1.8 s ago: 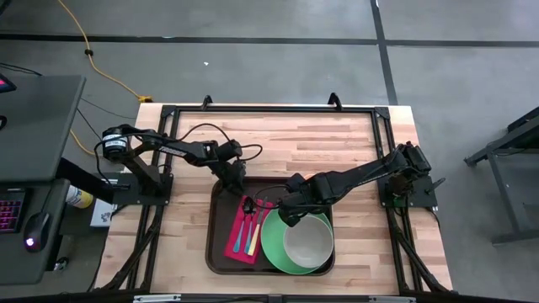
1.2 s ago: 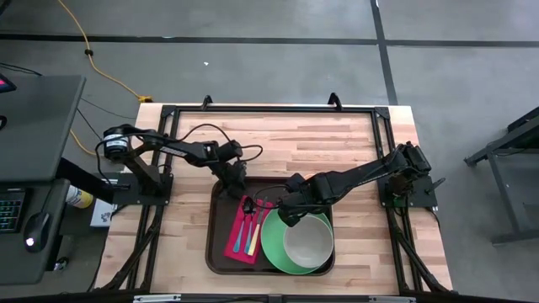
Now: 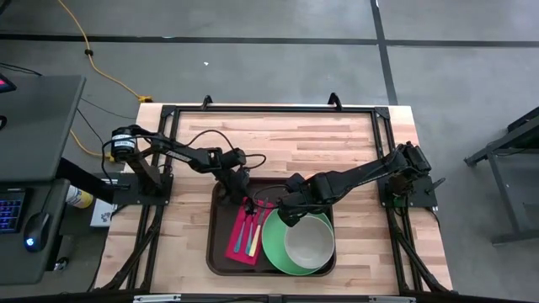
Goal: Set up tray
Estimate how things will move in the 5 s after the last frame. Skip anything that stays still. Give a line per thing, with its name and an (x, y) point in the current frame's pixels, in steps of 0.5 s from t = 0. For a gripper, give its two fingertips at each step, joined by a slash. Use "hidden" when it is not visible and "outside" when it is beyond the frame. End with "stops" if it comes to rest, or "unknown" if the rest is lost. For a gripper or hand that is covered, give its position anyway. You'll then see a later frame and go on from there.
red napkin: (248, 231) (248, 231) (248, 231) (248, 225) (247, 223) (245, 219) (244, 218) (244, 220) (242, 218) (242, 215) (242, 213)
blue-handled spoon: (243, 226) (243, 226) (243, 226) (241, 219) (241, 217) (239, 215) (237, 216) (237, 219) (236, 216) (235, 213) (235, 211)
blue-handled fork: (252, 227) (252, 227) (252, 227) (250, 221) (249, 219) (247, 215) (245, 215) (245, 217) (244, 214) (244, 212) (243, 210)
cream-handled knife: (259, 227) (259, 227) (259, 227) (257, 221) (256, 218) (254, 213) (253, 212) (252, 214) (251, 211) stops
robot's left gripper: (248, 197)/(243, 204) (246, 200)/(245, 201) (245, 199)/(245, 199) (246, 193)/(245, 194) (243, 191)/(243, 191) (238, 187)/(238, 188) (233, 190)/(233, 190) (229, 195)/(229, 195) (234, 188)/(234, 189) (232, 185)/(232, 185) (233, 184)/(233, 185)
robot's right gripper: (299, 201)/(299, 201) (299, 201)/(299, 201) (299, 201)/(299, 201) (301, 199)/(301, 199) (301, 195)/(301, 195) (303, 184)/(303, 184) (307, 175)/(307, 175) stops

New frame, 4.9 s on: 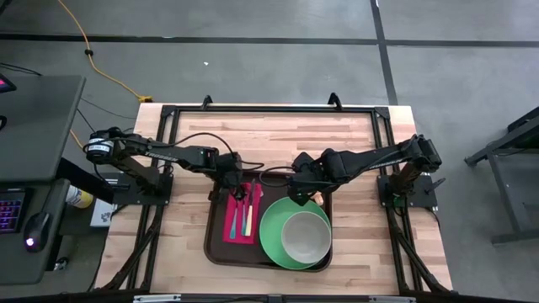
robot's left gripper: (234, 184)/(233, 184) (234, 179)/(231, 186) (236, 173)/(232, 182) (241, 184)/(241, 184) (246, 184)/(246, 184) (245, 188)/(245, 188) (247, 188)/(247, 188) (246, 188)/(246, 188) (244, 188)/(243, 189) (250, 182)/(250, 182) (245, 164)/(245, 164)

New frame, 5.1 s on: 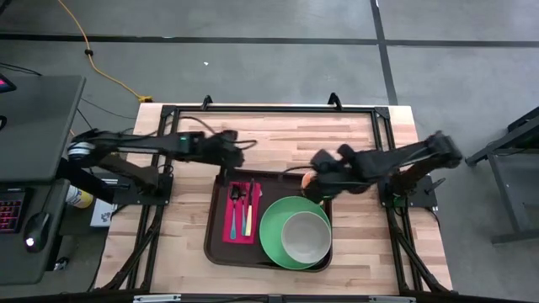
robot's left gripper: (243, 161)/(243, 161) (220, 155)/(220, 158) (212, 156)/(213, 157) (214, 147)/(215, 149) (209, 138)/(209, 139) (199, 137)/(199, 138) (202, 143)/(202, 145) (208, 155)/(208, 156) (215, 167)/(215, 168) stops
robot's right gripper: (315, 169)/(315, 169) (331, 159)/(331, 159) (341, 148)/(341, 148) (343, 139)/(343, 139) (359, 142)/(359, 142) (367, 143)/(367, 143) (352, 156)/(352, 156) (346, 160)/(346, 160) (345, 159)/(345, 159) (343, 165)/(343, 165) (343, 165)/(343, 165)

